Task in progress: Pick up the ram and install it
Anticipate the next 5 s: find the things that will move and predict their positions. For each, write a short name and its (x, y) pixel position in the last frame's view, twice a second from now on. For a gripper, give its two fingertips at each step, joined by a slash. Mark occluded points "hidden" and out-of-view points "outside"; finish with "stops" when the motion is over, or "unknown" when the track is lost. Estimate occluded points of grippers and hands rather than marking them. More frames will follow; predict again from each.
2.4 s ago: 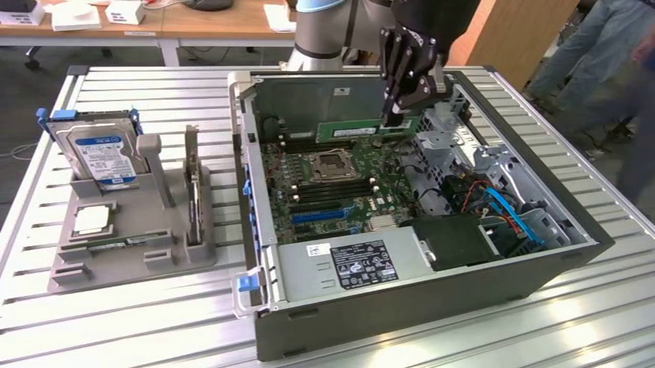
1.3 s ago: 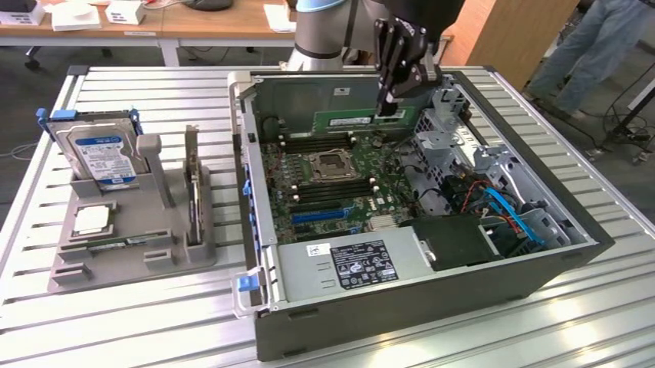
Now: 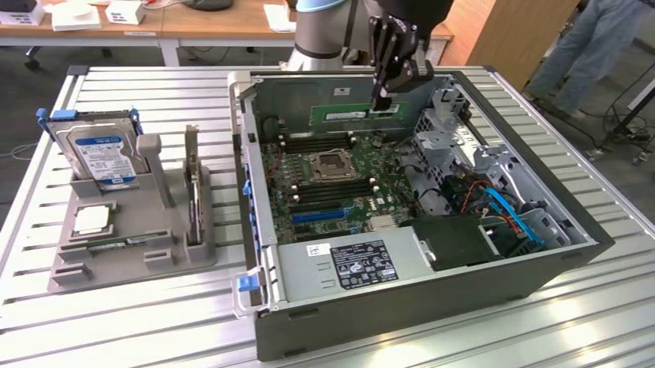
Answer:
green RAM stick: (359, 113) (359, 113) (357, 111) (356, 107) (353, 104) (351, 101) (351, 101) (350, 105) (348, 110) (346, 115) (345, 120)
gripper: (365, 126)/(365, 126) (365, 125)/(365, 126) (365, 123)/(365, 124) (364, 120)/(364, 120) (363, 115)/(363, 115) (363, 112)/(363, 113) (363, 112)/(363, 113) (362, 116)/(362, 116) (361, 122)/(361, 122) (360, 127)/(360, 128) (360, 133)/(360, 133)

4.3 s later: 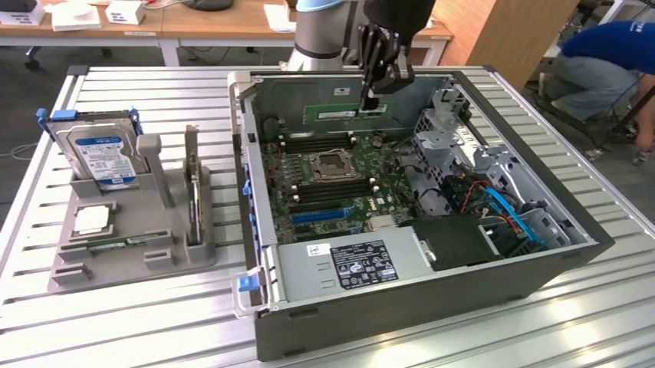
green RAM stick: (347, 113) (346, 118) (345, 122) (344, 125) (344, 125) (344, 126) stops
gripper: (361, 125)/(361, 125) (360, 131)/(360, 131) (359, 136)/(359, 136) (359, 139)/(359, 139) stops

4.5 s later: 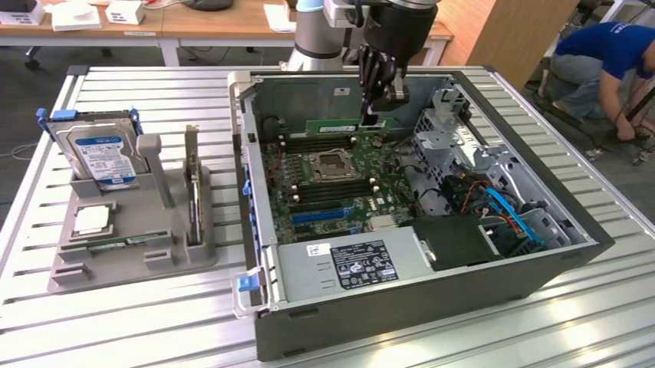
green RAM stick: (348, 127) (348, 128) (347, 130) (347, 132) (347, 134) (346, 136) (346, 139) (345, 140) (345, 141) stops
gripper: (363, 141)/(363, 142) (363, 142)/(363, 143) (362, 144)/(362, 144) (362, 146)/(362, 146) (362, 149)/(362, 149) (361, 151)/(361, 152) (361, 154)/(361, 155) (361, 157)/(361, 157) stops

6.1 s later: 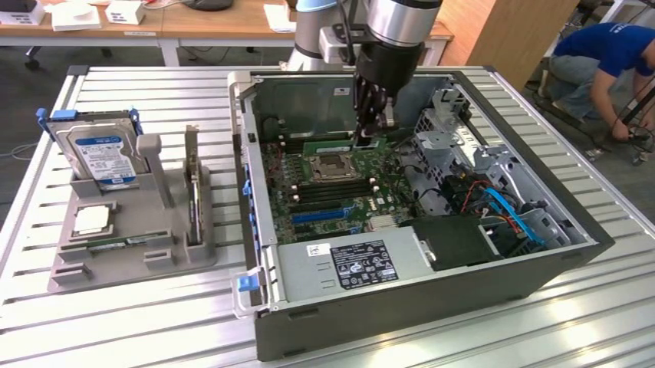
green RAM stick: (344, 147) (344, 149) (343, 149) (342, 152) (342, 155) (341, 158) (341, 160) (341, 163) stops
gripper: (359, 163)/(359, 164) (359, 164)/(359, 165) (359, 166)/(359, 166) (359, 168)/(359, 168) (358, 171)/(358, 171) (358, 175)/(358, 175) (357, 177)/(357, 178) (357, 180)/(357, 180) stops

